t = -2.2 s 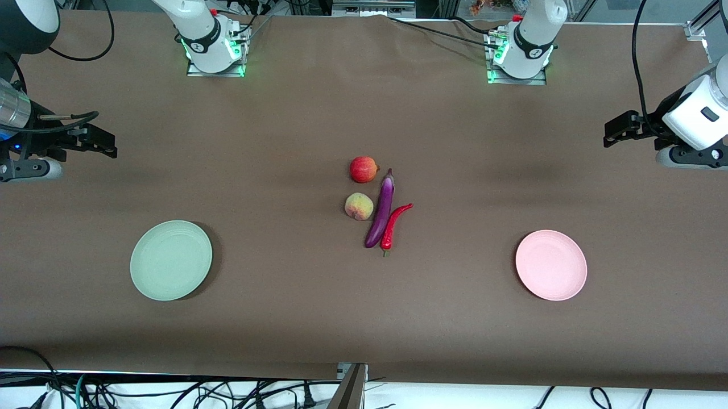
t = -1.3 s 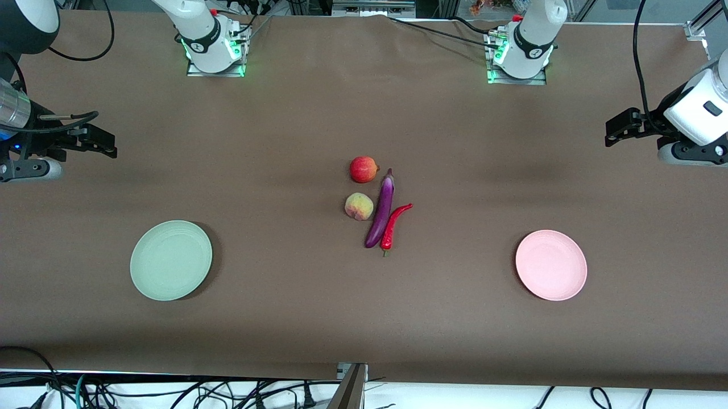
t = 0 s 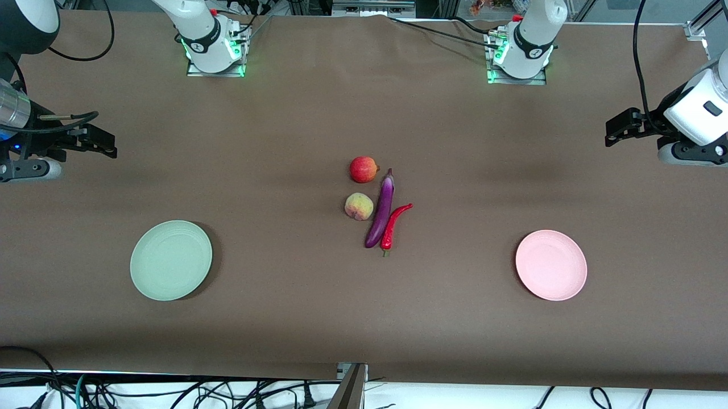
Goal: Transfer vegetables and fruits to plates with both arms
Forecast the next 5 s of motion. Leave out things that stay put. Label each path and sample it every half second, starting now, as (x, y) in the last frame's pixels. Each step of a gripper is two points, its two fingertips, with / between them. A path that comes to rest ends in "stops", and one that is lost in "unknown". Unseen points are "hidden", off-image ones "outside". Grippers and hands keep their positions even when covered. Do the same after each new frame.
robot's left gripper: (608, 142)/(656, 144) (608, 142)/(656, 144) (608, 142)/(656, 144) (608, 142)/(656, 144) (608, 142)/(656, 144) (608, 142)/(656, 144) (608, 142)/(656, 144) (607, 142)/(655, 144) (607, 142)/(655, 144) (597, 146)/(644, 149) (574, 159)/(616, 163)
robot's right gripper: (67, 157)/(113, 154) (66, 158)/(113, 155) (66, 158)/(112, 155) (66, 159)/(112, 156) (67, 160)/(113, 157) (67, 160)/(113, 157) (65, 163)/(112, 161) (78, 172)/(122, 169) (96, 178)/(138, 174) (161, 188)/(199, 187) (211, 189)/(246, 189)

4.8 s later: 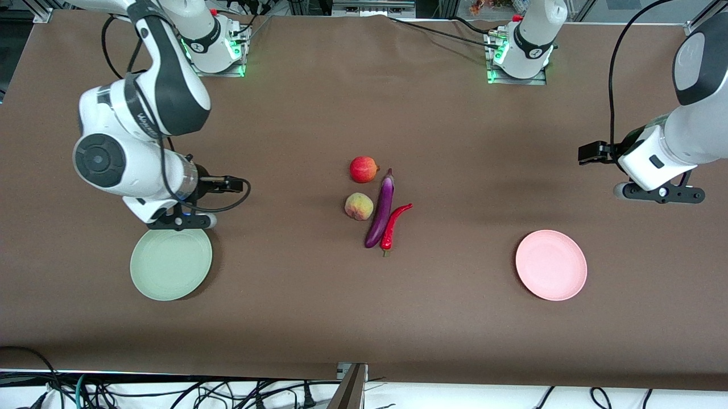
red pomegranate: (364, 169) (364, 169) (364, 169) (364, 169) (364, 169) (364, 169) (364, 171) (336, 177) (305, 182) (248, 204) (189, 233)
robot's left gripper: (582, 160)/(625, 163) (548, 163)/(586, 166) (501, 175)/(537, 175) (449, 192)/(482, 191) (420, 197)/(450, 194) (413, 197)/(434, 196) (396, 200)/(420, 197) (387, 203)/(408, 200) (380, 204)/(399, 201) (372, 203)/(394, 199) (373, 201)/(388, 199)
robot's right gripper: (200, 189)/(236, 189) (245, 185)/(278, 184) (310, 173)/(340, 176) (335, 170)/(363, 176) (345, 164)/(373, 169) (349, 162)/(377, 167) (353, 162)/(377, 167) (353, 163)/(378, 168) (310, 163)/(338, 165) (226, 194)/(255, 191) (160, 236)/(189, 229)

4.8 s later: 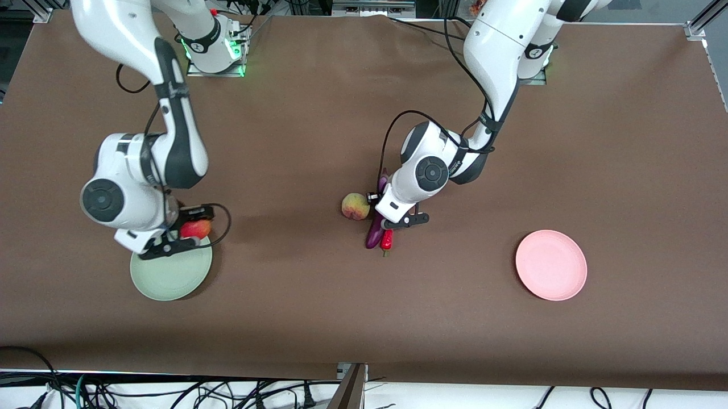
red pomegranate: (196, 227) (176, 244) (162, 258) (162, 260) (162, 262) (154, 266) stops
purple eggplant: (380, 211) (384, 214) (399, 218) (449, 228) (499, 239) (546, 253) (561, 267) (566, 270) stops
robot's left gripper: (371, 201)/(389, 198) (376, 204)/(387, 202) (391, 200)/(401, 198) (453, 204)/(464, 203) (507, 221)/(518, 221) (547, 242)/(558, 242) (560, 257)/(570, 259) (556, 259)/(579, 263) (547, 254)/(575, 257) (506, 240)/(535, 237) (453, 229)/(480, 221)
robot's right gripper: (177, 223)/(207, 217) (156, 252)/(184, 242) (139, 259)/(168, 248) (137, 261)/(166, 250) (138, 265)/(171, 254) (164, 253)/(196, 243) (264, 222)/(296, 220) (322, 209)/(353, 212) (338, 210)/(368, 213) stops

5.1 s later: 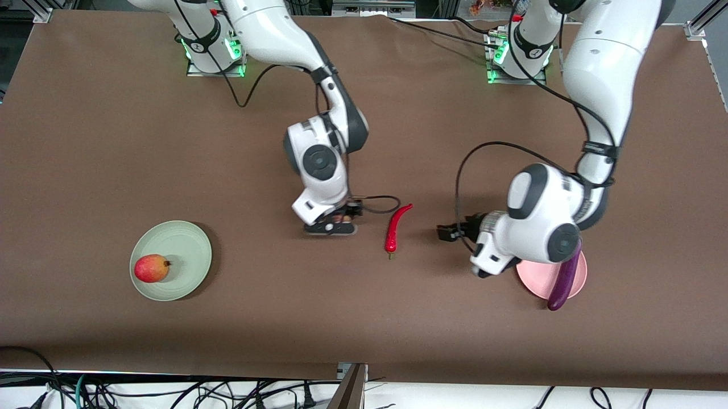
yellow-pink peach: (346, 211) (236, 235) (194, 248) (191, 255) (189, 260) (189, 261) (191, 259) (192, 254) (190, 249) stops
red chili pepper: (395, 227) (395, 227) (395, 227) (395, 227) (395, 228) (403, 223) (461, 233) (520, 248) (533, 257) stops
robot's left gripper: (440, 228)/(466, 219) (402, 217)/(427, 208) (386, 212)/(411, 203) (383, 219)/(407, 210) (384, 221)/(406, 214) (396, 224)/(403, 222) (451, 232)/(457, 231) (514, 242)/(520, 243) (528, 252)/(535, 254) (529, 255)/(542, 259) (526, 254)/(558, 262)
robot's right gripper: (326, 215)/(352, 216) (216, 243)/(245, 237) (166, 257)/(195, 250) (174, 262)/(202, 254) (172, 266)/(200, 259) (168, 269)/(200, 261) (165, 255)/(198, 246) (144, 227)/(180, 216) (142, 219)/(179, 211) (107, 173)/(147, 168) (87, 136)/(131, 130)

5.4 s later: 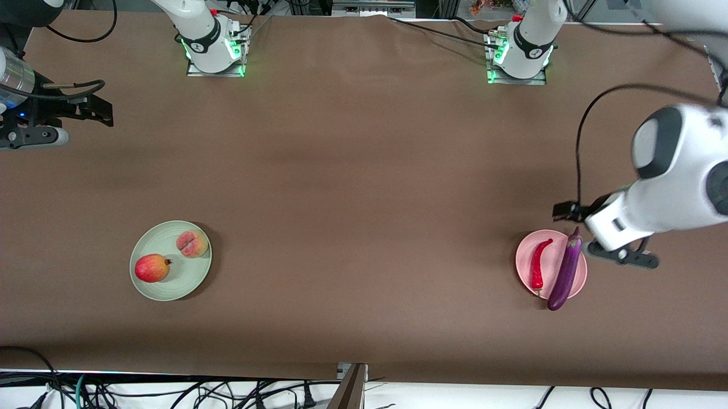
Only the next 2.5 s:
robot's left gripper: (557, 216)/(595, 225) (599, 154)/(645, 158) (599, 156)/(643, 156) (602, 151)/(646, 151) stops

